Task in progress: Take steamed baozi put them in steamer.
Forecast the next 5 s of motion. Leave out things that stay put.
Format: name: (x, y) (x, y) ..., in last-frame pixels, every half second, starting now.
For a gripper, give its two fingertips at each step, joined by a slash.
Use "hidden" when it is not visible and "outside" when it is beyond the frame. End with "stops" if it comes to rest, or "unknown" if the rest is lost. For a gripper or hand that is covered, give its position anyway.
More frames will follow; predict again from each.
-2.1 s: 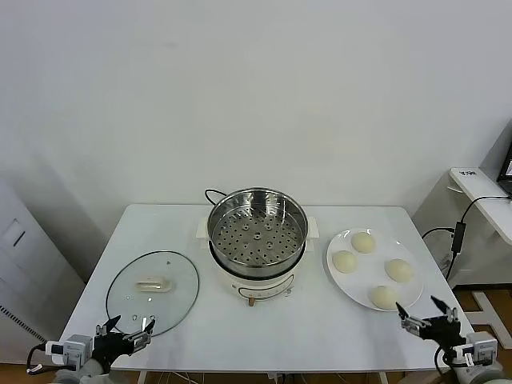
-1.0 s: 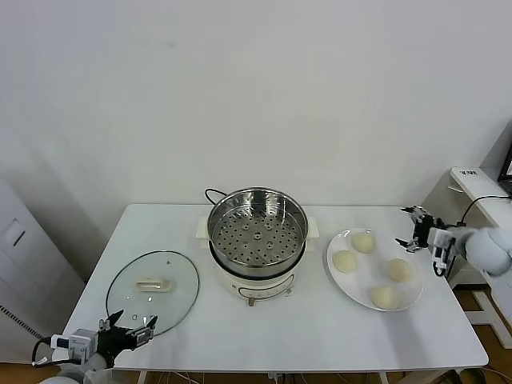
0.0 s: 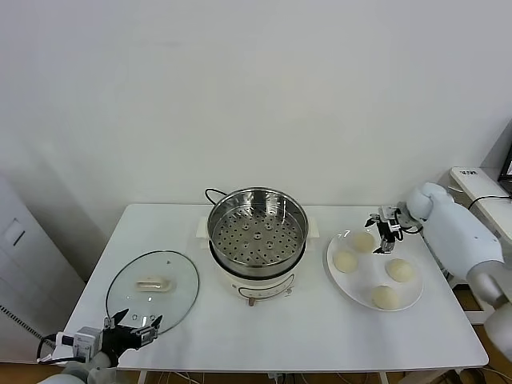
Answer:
white steamed baozi: (363, 242) (365, 237) (366, 233) (353, 209) (316, 183) (279, 189) (263, 204) (260, 218) stops
robot's right gripper: (366, 229)/(372, 253) (364, 232)/(369, 252) (367, 230)/(370, 243) (348, 188)/(355, 203) (298, 172)/(310, 184) (264, 191)/(279, 197) (254, 208)/(269, 210) (254, 217)/(270, 219) (253, 209)/(280, 214) (292, 197)/(319, 210) (341, 207)/(359, 231)

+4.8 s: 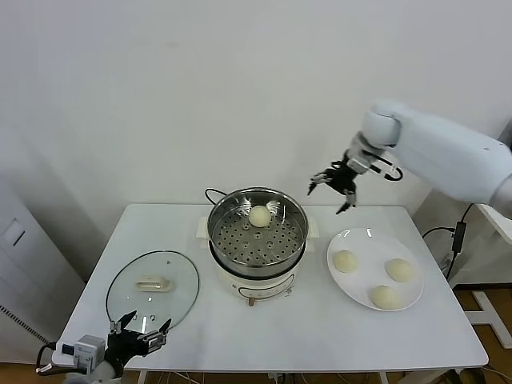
white steamed baozi: (345, 261) (345, 261) (345, 261) (345, 261) (345, 261) (344, 259) (347, 229) (318, 202) (270, 196) (239, 222) (232, 232)
robot's right gripper: (325, 199)/(348, 221) (348, 221)/(363, 247) (349, 239)/(361, 264) (347, 247)/(357, 271) (343, 255)/(350, 270) (346, 250)/(352, 262) (345, 217)/(350, 230) (316, 192)/(318, 206) (266, 197)/(267, 211) (240, 219)/(240, 233) (236, 227)/(235, 241)

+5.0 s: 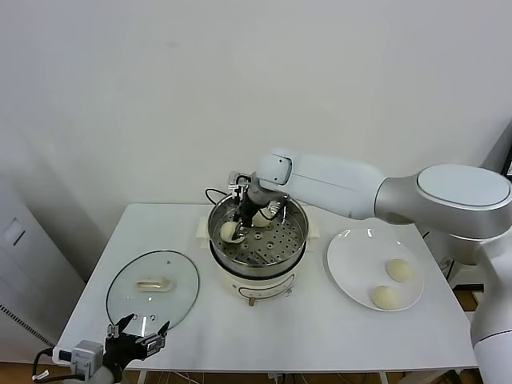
white steamed baozi: (385, 297) (385, 297) (385, 297) (385, 297) (385, 297) (385, 297) (385, 297) (383, 297) (382, 265) (327, 197) (263, 205)
robot's right gripper: (236, 227)/(235, 241) (242, 215)/(241, 241) (308, 202)/(313, 228) (367, 232)/(377, 260) (379, 263)/(393, 291) (383, 279)/(398, 306) (380, 286)/(391, 309) (382, 291)/(389, 305) (375, 250)/(383, 263) (313, 188)/(323, 200) (255, 208)/(269, 215)

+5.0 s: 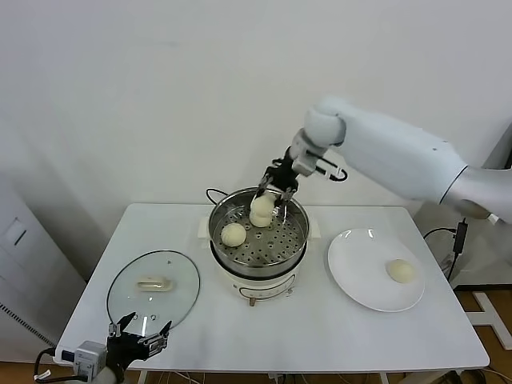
white steamed baozi: (263, 205) (255, 243) (257, 250) (257, 254) stops
white steamed baozi: (399, 270) (399, 270) (399, 270) (399, 270) (399, 270) (399, 270) (399, 270) (399, 270) (399, 270) (399, 270) (389, 253)
robot's right gripper: (255, 208)/(269, 215) (250, 244)/(265, 246) (253, 255)/(268, 256) (244, 247)/(273, 249) (272, 192)/(300, 203) (350, 186)/(373, 208) (391, 219)/(408, 244) (399, 243)/(414, 268) (399, 254)/(413, 279) (397, 260)/(409, 282) (400, 261)/(406, 273)

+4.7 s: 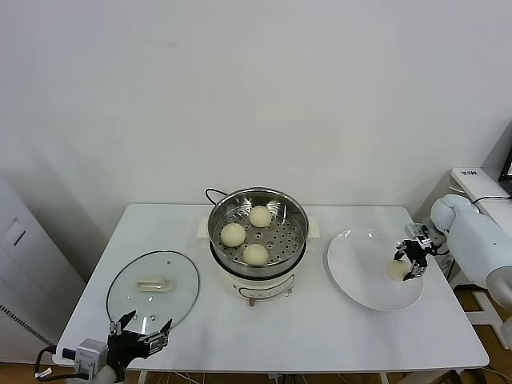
white steamed baozi: (399, 270) (382, 242) (364, 214) (322, 202) (294, 209) (284, 221) (282, 231) stops
robot's left gripper: (134, 316)/(168, 324) (132, 317)/(166, 324) (133, 316)/(167, 323) (134, 316)/(168, 324) (133, 317)/(167, 323) (132, 317)/(167, 324) (132, 318)/(166, 324) (130, 317)/(165, 323) (126, 305)/(161, 310) (117, 289)/(153, 296) (107, 281)/(139, 298)
robot's right gripper: (397, 263)/(406, 279) (398, 248)/(404, 260) (367, 208)/(372, 220) (322, 199)/(326, 212) (295, 206)/(296, 219) (287, 220)/(288, 232) (286, 227)/(287, 243) (282, 213)/(281, 239) (297, 175)/(287, 197) (344, 166)/(320, 179) (393, 206)/(365, 208)

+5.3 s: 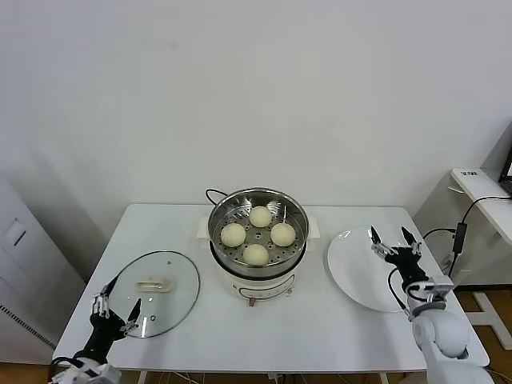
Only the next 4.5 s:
glass lid with cream handle: (153, 294) (153, 294) (153, 294) (153, 294) (153, 294) (145, 278) (134, 258) (149, 233) (181, 223) (212, 219)
robot's left gripper: (114, 281)/(138, 302) (133, 281)/(143, 302) (142, 272)/(147, 290) (148, 267)/(152, 285) (150, 265)/(154, 280) (151, 266)/(152, 270) (134, 239)/(135, 240) (142, 208)/(142, 209) (180, 198)/(180, 200) (213, 195)/(213, 197)
robot's right gripper: (407, 227)/(378, 226) (412, 248)/(382, 245) (409, 255)/(379, 253) (410, 257)/(380, 255) (411, 260)/(381, 258) (410, 259)/(381, 256) (412, 253)/(383, 251) (413, 249)/(383, 247) (418, 250)/(388, 248) (419, 252)/(389, 249)

